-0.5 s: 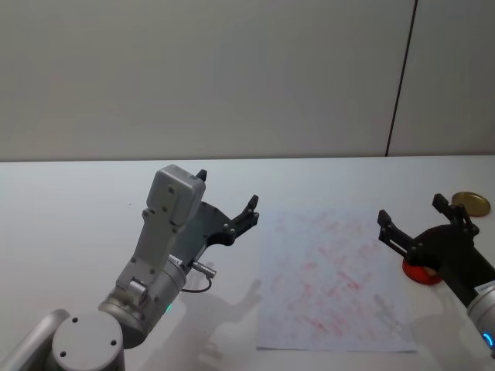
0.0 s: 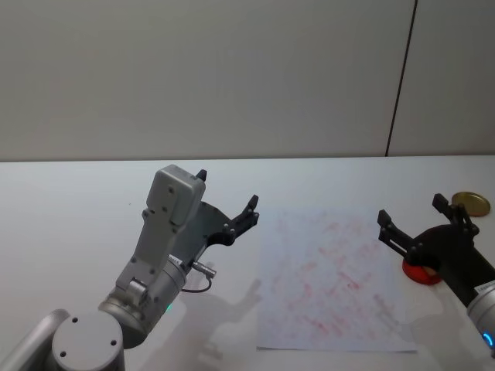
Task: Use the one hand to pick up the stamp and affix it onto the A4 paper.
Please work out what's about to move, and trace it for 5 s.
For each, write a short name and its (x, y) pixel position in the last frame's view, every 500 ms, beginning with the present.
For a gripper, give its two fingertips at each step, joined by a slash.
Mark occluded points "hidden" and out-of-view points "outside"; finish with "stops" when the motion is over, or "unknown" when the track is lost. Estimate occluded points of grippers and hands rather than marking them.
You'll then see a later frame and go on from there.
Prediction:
wooden block stamp: (428, 260) (428, 260) (428, 260) (428, 260) (428, 260) (428, 260) (427, 258) (419, 247) (397, 238) (375, 248) (366, 262)
robot's right gripper: (379, 216)/(430, 199) (384, 214)/(435, 198) (400, 225)/(448, 209) (408, 243)/(453, 227) (411, 254)/(455, 240) (408, 260)/(443, 248) (416, 261)/(430, 256) (415, 249)/(425, 246) (378, 234)/(387, 229) (359, 249)/(368, 244) (360, 268)/(369, 264)

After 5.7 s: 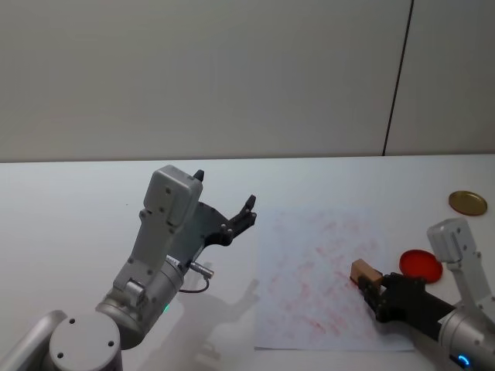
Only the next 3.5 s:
wooden block stamp: (366, 277) (368, 277) (388, 259) (408, 240) (426, 233) (436, 242) (433, 248) (430, 256)
robot's right gripper: (361, 282)/(369, 276) (361, 283)/(370, 278) (367, 263)/(375, 258) (394, 231)/(403, 227) (421, 239)/(430, 234) (428, 246)/(438, 242) (424, 252)/(434, 248) (417, 259)/(433, 253)

